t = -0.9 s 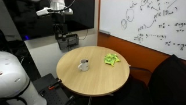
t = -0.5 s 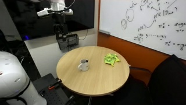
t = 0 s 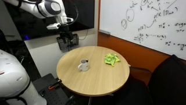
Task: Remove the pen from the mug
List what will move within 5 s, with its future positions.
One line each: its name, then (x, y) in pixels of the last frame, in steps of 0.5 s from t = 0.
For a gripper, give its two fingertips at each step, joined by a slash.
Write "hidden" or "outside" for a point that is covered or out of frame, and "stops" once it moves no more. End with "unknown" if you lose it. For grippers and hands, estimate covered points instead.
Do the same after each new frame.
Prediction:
gripper: (72, 44)/(66, 43) (79, 50)/(71, 51) (80, 50)/(72, 51) (80, 55)/(72, 56) (83, 56)/(77, 59) (87, 57)/(83, 60) (87, 58)/(83, 61) (86, 59)/(83, 62) (85, 60)/(82, 63) (85, 62)/(83, 64) (85, 63)/(84, 64)

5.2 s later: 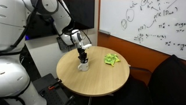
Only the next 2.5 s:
marker pen with black cap: (84, 63) (83, 56) (87, 62) (90, 72) (89, 76) (89, 76)
gripper: (85, 62)/(84, 63) (84, 55)/(83, 56) (89, 62)/(88, 63) (90, 71)/(89, 72) (91, 69)/(90, 72) (85, 57)/(80, 60)

